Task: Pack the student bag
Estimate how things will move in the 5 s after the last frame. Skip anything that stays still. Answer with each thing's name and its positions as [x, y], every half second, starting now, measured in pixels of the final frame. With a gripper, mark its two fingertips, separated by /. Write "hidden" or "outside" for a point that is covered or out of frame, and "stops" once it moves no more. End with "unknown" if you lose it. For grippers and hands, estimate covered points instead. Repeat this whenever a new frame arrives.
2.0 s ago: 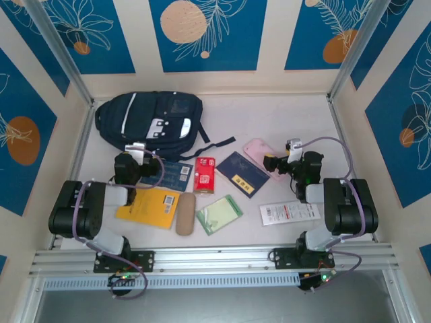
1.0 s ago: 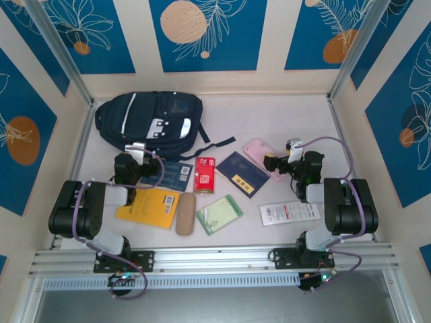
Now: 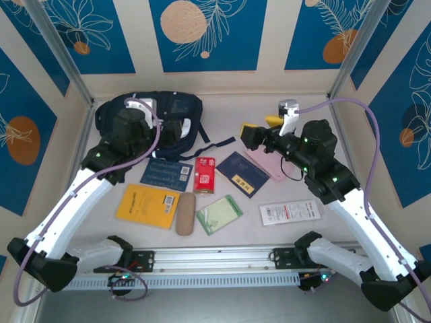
navy backpack: [151, 124] [151, 124] [151, 124] [156, 122] [185, 119] [210, 122] [214, 126] [214, 126] [214, 126] [215, 124] [217, 119]
robot's left gripper: [148, 124]/[175, 124] [139, 151]/[163, 142] [133, 154]/[158, 145] [133, 154]/[158, 145] [133, 154]/[158, 145] [132, 154]/[158, 145] [136, 153]/[161, 146] [152, 143]/[176, 136] [177, 120]/[193, 118] [184, 122]/[185, 121] [186, 114]/[186, 114]
robot's right gripper: [242, 124]/[264, 118] [218, 135]/[238, 141] [187, 128]/[204, 135] [185, 131]/[186, 132] [209, 107]/[211, 108] [237, 105]/[260, 109] [258, 142]/[284, 140] [251, 136]/[269, 142] [253, 136]/[266, 144] [246, 143]/[254, 149] [261, 135]/[262, 136]

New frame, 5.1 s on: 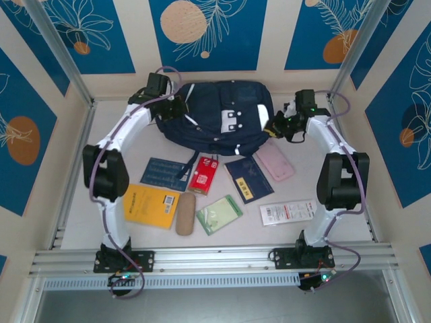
navy backpack: [218, 118] [215, 140] [216, 139] [216, 139] [215, 139] [218, 137] stops
robot's left gripper: [186, 111]/[186, 111] [190, 130]/[190, 130] [194, 129]/[194, 129] [194, 127]/[194, 127] [184, 128]/[194, 123] [198, 164]/[209, 165] [200, 170]/[210, 175] [200, 173]/[211, 181] [199, 171]/[209, 178] [204, 165]/[212, 170] [206, 167]/[206, 167]
robot's right gripper: [266, 129]/[267, 130] [260, 117]/[273, 125] [223, 131]/[231, 139] [219, 131]/[221, 135] [219, 130]/[220, 130] [225, 122]/[225, 122] [225, 122]/[225, 122] [223, 120]/[223, 121] [223, 121]/[223, 122] stops

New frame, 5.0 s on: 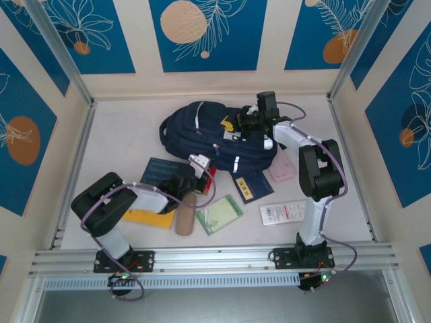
navy backpack: [219, 137] [219, 138] [221, 139] [223, 138] [224, 141] [224, 143] [223, 146] [223, 147] [223, 147] [224, 147] [230, 147]
robot's left gripper: [206, 167]/[206, 167] [202, 168]/[202, 168] [178, 161]/[178, 161] [175, 161]/[175, 161] [185, 190]/[185, 190] [170, 184]/[172, 184] [157, 176]/[162, 176] [155, 177]/[160, 177] [155, 178]/[159, 178] [155, 178]/[160, 178] [158, 172]/[168, 172]
robot's right gripper: [221, 123]/[221, 124] [223, 125]/[223, 125] [227, 128]/[227, 129] [226, 121]/[227, 121] [228, 128]/[230, 129] [230, 125]/[237, 127] [195, 133]/[204, 135] [184, 139]/[203, 140] [192, 150]/[204, 149] [196, 150]/[197, 150] [205, 127]/[206, 127]

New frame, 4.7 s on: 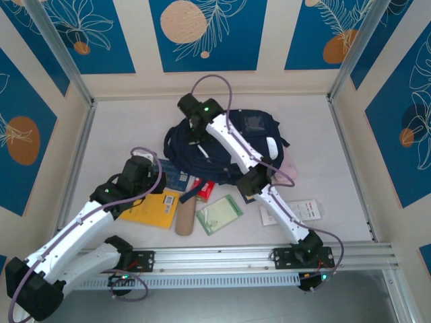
navy backpack: [224, 147] [233, 146] [242, 145] [241, 147] [238, 147] [237, 147] [234, 151] [232, 160] [232, 162] [232, 160] [232, 155]
robot's left gripper: [156, 177]/[162, 176] [163, 171]/[175, 172] [176, 174]/[188, 177] [194, 170]/[208, 177] [195, 164]/[202, 168] [196, 165]/[196, 165] [194, 174]/[194, 174] [186, 174]/[186, 174] [186, 179]/[186, 179] [188, 183]/[188, 183] [189, 184]/[189, 184]
robot's right gripper: [197, 142]/[197, 142] [213, 131]/[213, 130] [227, 137]/[228, 137] [224, 134]/[225, 134] [221, 133]/[221, 133] [221, 134]/[222, 134] [219, 140]/[220, 140] [211, 145]/[224, 141] [250, 163]/[270, 159] [255, 185]/[269, 199] [261, 186]/[262, 187]

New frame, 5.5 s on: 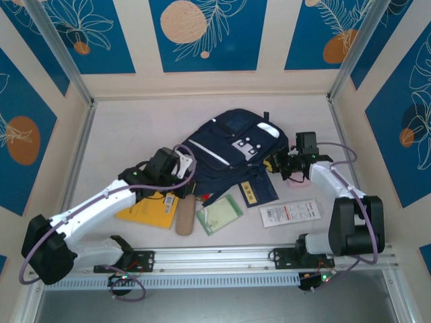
robot's left gripper: [192, 186]/[192, 186] [210, 187]/[210, 187] [218, 189]/[218, 189] [218, 189]/[218, 189] [214, 190]/[214, 190] [200, 180]/[200, 180] [209, 180]/[209, 180] [232, 186]/[232, 186] stops
robot's right gripper: [266, 162]/[266, 163] [265, 143]/[273, 155] [246, 165]/[255, 180] [235, 175]/[238, 183] [240, 176]/[241, 176] [247, 167]/[247, 167] [249, 146]/[252, 150] [261, 146]/[271, 158] [245, 169]/[254, 183] [246, 177]/[249, 183] [252, 178]/[252, 179]

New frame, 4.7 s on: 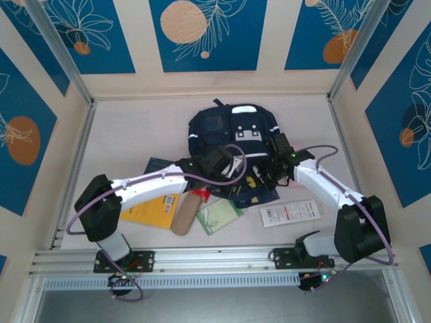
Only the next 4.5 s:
navy backpack: [234, 148] [236, 147] [237, 145] [238, 143] [240, 141] [232, 139] [206, 137] [195, 138] stops
robot's left gripper: [238, 190]/[238, 190] [228, 183]/[228, 183] [208, 172]/[208, 172] [200, 166]/[200, 166] [194, 156]/[195, 156] [187, 147]/[188, 146] [149, 156]/[160, 154] [156, 165]/[172, 166] [183, 166]/[198, 170] [199, 205]/[206, 209]
robot's right gripper: [249, 181]/[249, 182] [255, 175]/[255, 175] [260, 166]/[261, 167] [260, 162]/[260, 163] [258, 156]/[259, 156] [249, 151]/[250, 151] [230, 138]/[230, 138] [230, 144]/[236, 146] [237, 158]/[252, 163] [230, 195]/[245, 199]

